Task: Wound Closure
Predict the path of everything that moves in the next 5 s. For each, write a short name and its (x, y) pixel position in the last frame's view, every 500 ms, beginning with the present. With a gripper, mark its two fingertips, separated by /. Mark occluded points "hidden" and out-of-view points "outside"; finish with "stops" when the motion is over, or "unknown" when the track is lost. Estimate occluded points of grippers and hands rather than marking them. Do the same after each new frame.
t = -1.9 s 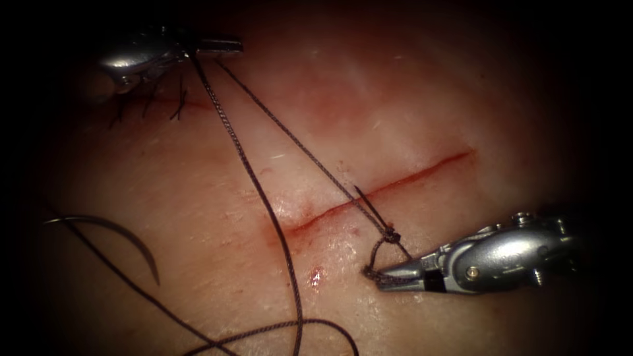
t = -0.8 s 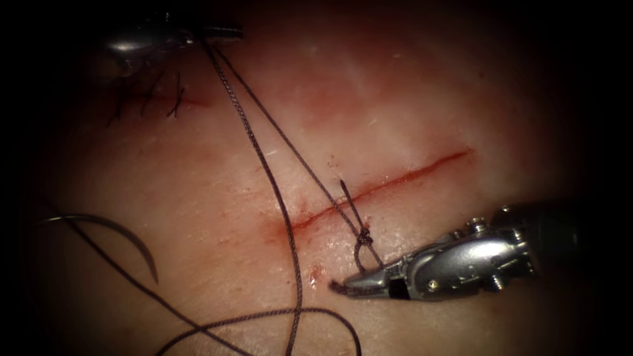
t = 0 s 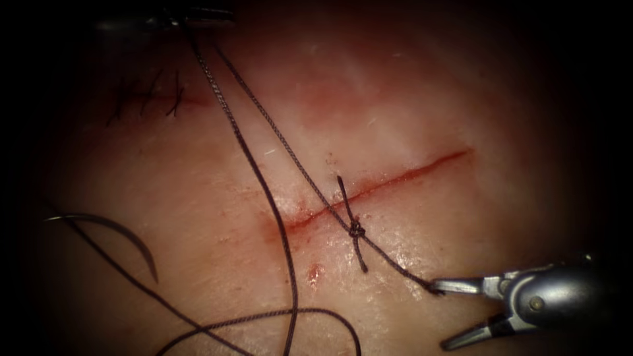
long black suture thread: (253, 229) (253, 229) (253, 228) (253, 227) (253, 227) (254, 227) (251, 227) (250, 229) (268, 242) (333, 264) (361, 272)
short frayed suture tail: (418, 281) (421, 276) (424, 272) (427, 267) (427, 263) (425, 262) (413, 257) (426, 250) stops
left gripper: (231, 13)/(232, 20) (237, 11)/(237, 17) (242, 9)/(242, 15) (247, 7)/(247, 13) (248, 3)/(248, 9) (251, 5)/(251, 13) (251, 6)/(251, 14) (232, 4)/(233, 20) (168, 18)/(175, 77) (221, 102)/(237, 204) (366, 169)/(383, 257)
right gripper: (431, 287)/(442, 346) (408, 268)/(419, 285) (386, 249)/(397, 225) (363, 229)/(374, 164) (333, 226)/(343, 164) (284, 218)/(298, 161) (249, 207)/(259, 165) (270, 198)/(274, 181) (374, 214)/(384, 157) (475, 221)/(483, 166) outside

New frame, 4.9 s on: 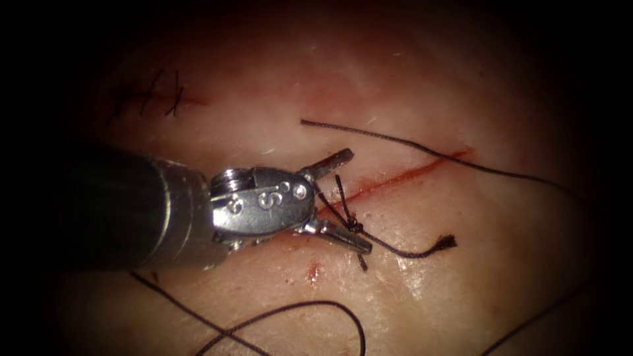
short frayed suture tail: (427, 250) (427, 250) (427, 248) (419, 232) (404, 211) (394, 204) (385, 196) (354, 178) (291, 146) (228, 114) (212, 123)
left gripper: (351, 153)/(370, 249) (426, 229)/(435, 287) (446, 221)/(453, 254) (445, 215)/(446, 224) (428, 191)/(429, 201) (420, 185)/(421, 194) (411, 178)/(412, 188) (381, 161)/(382, 171) (316, 129)/(318, 138) (252, 97)/(253, 106) (231, 108)/(231, 116)
right gripper: outside outside outside (498, 246)/(507, 190) (402, 248)/(422, 191) (362, 236)/(383, 185) (322, 224)/(345, 179) (317, 219)/(339, 176) (364, 226)/(382, 178) (411, 234)/(426, 180) (419, 239)/(434, 183)

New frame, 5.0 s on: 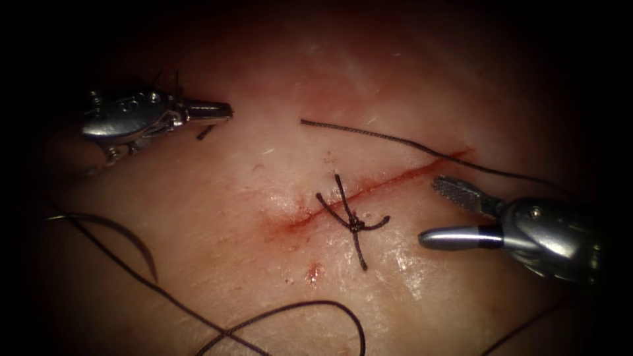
curved suture needle: (116, 235) (116, 235) (116, 235) (116, 235) (116, 235) (117, 234) (118, 233) (116, 228) (129, 203) (186, 160) (249, 162)
long black suture thread: (361, 272) (361, 272) (361, 272) (361, 272) (361, 272) (360, 270) (358, 268) (358, 265) (361, 261) (366, 249) (376, 248)
short frayed suture tail: (212, 123) (203, 129) stops
left gripper: (231, 108)/(231, 116) (207, 97)/(213, 123) (171, 74)/(175, 113) (151, 91)/(154, 145) (148, 140)/(153, 213) (147, 168)/(147, 240) (147, 189)/(141, 257) (144, 209)/(140, 243) (158, 192)/(157, 206) (231, 136)/(231, 155) (307, 133)/(305, 155)
right gripper: (419, 239)/(434, 183) (416, 242)/(431, 186) (415, 243)/(430, 186) (414, 243)/(429, 187) (413, 244)/(427, 188) (412, 245)/(426, 189) (411, 247)/(425, 189) (410, 247)/(424, 190) (413, 242)/(428, 184) (427, 234)/(442, 175) (441, 230)/(454, 171)

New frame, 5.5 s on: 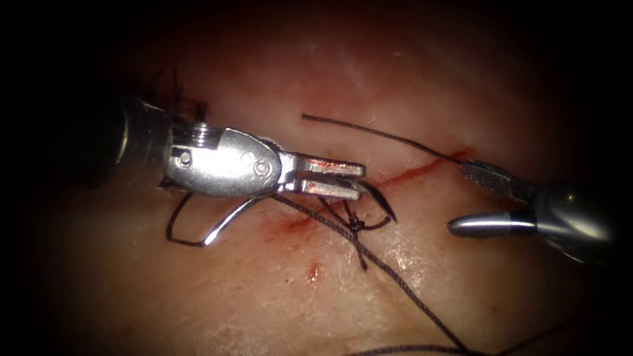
curved suture needle: (302, 196) (285, 257) (276, 269) (271, 248) (263, 244) (263, 244) (263, 244) (263, 244) (267, 244) (272, 244) (307, 209)
long black suture thread: (391, 257) (393, 275) (393, 279) (391, 274) (361, 257) (361, 257) (361, 257) (362, 259) (365, 257) (368, 253) (383, 232)
left gripper: (364, 171)/(358, 195) (351, 242)/(341, 261) (338, 257)/(327, 273) (326, 234)/(316, 249) (304, 209)/(268, 290) (246, 218)/(229, 313) (257, 295)/(265, 321) (281, 290)/(309, 345) (294, 284)/(329, 336) (304, 277)/(344, 319) (310, 276)/(322, 291)
right gripper: (448, 226)/(462, 169) (454, 200)/(467, 144) (453, 192)/(463, 138) (445, 195)/(452, 145) (441, 199)/(446, 151) (438, 206)/(443, 157) (433, 210)/(439, 163) (429, 214)/(435, 165) (421, 218)/(428, 168) (411, 223)/(420, 171) (407, 227)/(416, 174)

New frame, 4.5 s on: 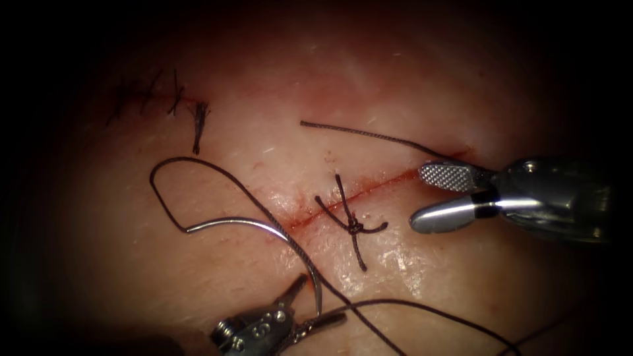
curved suture needle: (272, 244) (310, 207) (279, 202) (290, 188) (298, 186) (307, 184) (316, 185) (330, 188) (420, 173) (516, 164) (528, 185)
long black suture thread: (368, 253) (384, 230) (373, 219) (377, 213) (378, 213) (382, 213) (388, 213) (395, 215) (429, 223) (460, 237) (456, 246)
left gripper: (305, 277)/(345, 317) (310, 276)/(321, 290) (275, 277)/(283, 289) (281, 272)/(294, 287) (285, 268)/(300, 283) (294, 267)/(308, 283) (302, 267)/(317, 283) (298, 262)/(321, 284) (268, 253)/(315, 320) (295, 207)/(344, 312) (365, 120)/(399, 216)
right gripper: (410, 223)/(419, 171) (407, 227)/(416, 175) (409, 223)/(418, 171) (376, 187)/(403, 120) (276, 197)/(318, 120) (267, 184)/(312, 115) (270, 173)/(307, 118) (290, 155)/(307, 127) (381, 136)/(393, 113) (479, 122)/(485, 101) (496, 137)/(498, 116)

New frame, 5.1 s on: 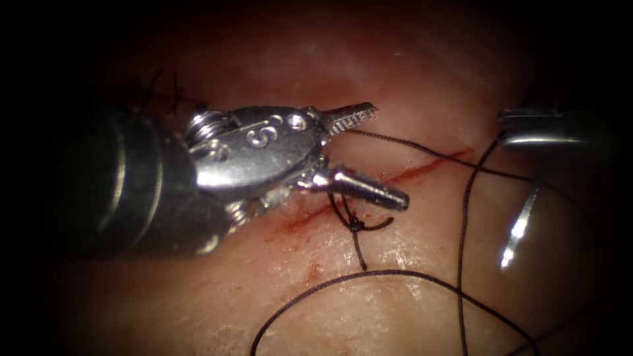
curved suture needle: (529, 188) (493, 153) (478, 118) (420, 109) (408, 103) (408, 124) (398, 132) (393, 137) (394, 143) (400, 146) (416, 134)
long black suture thread: (455, 247) (450, 237) (455, 224) (442, 213) (437, 206) (438, 206) (435, 205) (433, 204) (433, 205) (433, 206) (438, 201)
left gripper: (375, 109)/(407, 204) (360, 170)/(374, 203) (381, 231)/(393, 257) (384, 228)/(396, 254) (382, 194)/(394, 217) (386, 182)/(398, 202) (394, 193)/(406, 214) (395, 201)/(406, 221) (390, 208)/(401, 227) (385, 213)/(396, 233) (384, 214)/(395, 233)
right gripper: (498, 139)/(500, 118) (461, 102)/(462, 78) (456, 67)/(458, 49) (399, 82)/(399, 58) (380, 85)/(380, 68) (375, 90)/(377, 112) (359, 104)/(362, 125) (351, 111)/(354, 131) (350, 119)/(355, 138) (356, 121)/(361, 141) (382, 109)/(386, 130)

